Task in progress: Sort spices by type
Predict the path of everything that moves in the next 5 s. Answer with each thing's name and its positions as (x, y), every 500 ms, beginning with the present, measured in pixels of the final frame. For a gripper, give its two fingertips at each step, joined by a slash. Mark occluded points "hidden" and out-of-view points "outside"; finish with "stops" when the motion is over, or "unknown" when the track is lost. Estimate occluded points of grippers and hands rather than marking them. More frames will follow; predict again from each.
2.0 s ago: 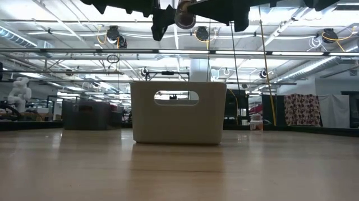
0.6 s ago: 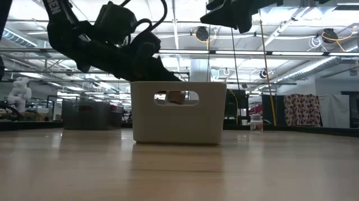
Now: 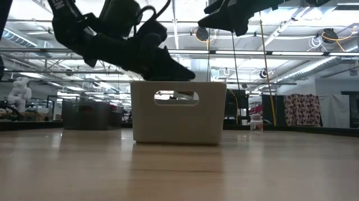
beige plastic bin: (178, 113) (178, 113) (179, 113) (196, 113) (197, 113) (201, 114) (204, 115) (204, 115) (204, 115) (201, 115) (199, 114)
robot's left gripper: (192, 80)/(194, 77) (207, 102)/(210, 101) (205, 108)/(208, 108) (202, 109)/(208, 109) (203, 101)/(210, 100) (203, 81)/(209, 76) (175, 42)/(178, 33) (140, 15)/(141, 1) (136, 18)/(136, 3) (133, 10)/outside (130, 6)/outside
robot's right gripper: (200, 24)/(206, 13) (200, 25)/(206, 14) (200, 25)/(206, 14) (200, 25)/(206, 14) (201, 25)/(206, 14) (202, 26)/(207, 15) (219, 72)/(222, 65) (239, 100)/(239, 100) (245, 108)/(245, 108) (246, 109)/(246, 109) (237, 88)/(237, 88)

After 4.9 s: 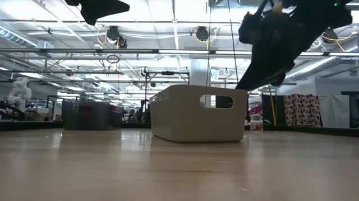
beige plastic bin: (199, 114) (198, 114) (198, 114) (198, 113) (192, 113) (187, 113) (183, 113) stops
robot's left gripper: (130, 7)/outside (130, 5)/outside (130, 4)/outside (130, 4)/outside (130, 5)/outside (129, 6)/outside (129, 6)/outside outside outside outside outside
robot's right gripper: (236, 91)/(236, 91) (235, 95)/(235, 95) (234, 101)/(234, 101) (232, 88)/(232, 88) (230, 82)/(230, 82) (234, 108)/(234, 108) (229, 106)/(229, 106) (242, 77)/(242, 77) (254, 31)/(254, 31) (252, 20)/(252, 20) (258, 10)/(258, 10)

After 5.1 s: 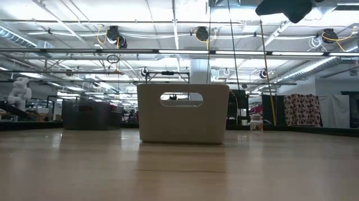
robot's left gripper: outside outside outside outside outside outside outside outside outside outside (144, 13)/(127, 4)

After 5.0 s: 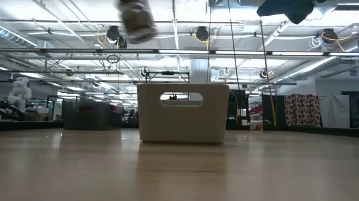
clear spice jar with brown label: (136, 17) (164, 46) (185, 74) (183, 95) (182, 108) hidden hidden hidden hidden hidden hidden
robot's left gripper: (144, 13)/(127, 4) (182, 42)/(176, 38) (190, 71)/(185, 68) (187, 94)/(180, 93) (189, 106)/(182, 105) (187, 113)/(181, 113) (188, 113)/(181, 113) (190, 111)/(180, 110) (190, 92)/(180, 88) (178, 80)/(163, 69) outside
robot's right gripper: (259, 12)/(259, 12) (259, 13)/(259, 13) (255, 18)/(255, 18) (251, 27)/(251, 27) (248, 30)/(248, 30) (248, 30)/(248, 30) (248, 30)/(248, 30) (248, 30)/(248, 30) (252, 24)/(252, 24) (305, 39)/(305, 39) outside

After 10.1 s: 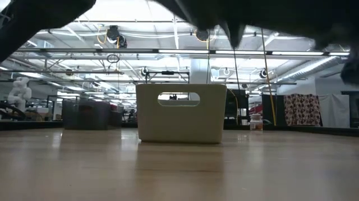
clear spice jar with reddish-brown label: hidden hidden hidden (193, 38) (190, 60) (187, 81) (184, 90) (180, 80) (179, 88) (179, 97) (182, 102)
robot's left gripper: outside outside (261, 5)/outside (181, 45)/(187, 37) (174, 70)/(183, 64) (182, 83)/(192, 77) (183, 80)/(194, 76) (178, 73)/(191, 68) (175, 81)/(188, 76) (177, 90)/(191, 86) (179, 97)/(193, 93)
robot's right gripper: outside outside outside (358, 29)/(358, 29) (344, 33)/(344, 33) stops

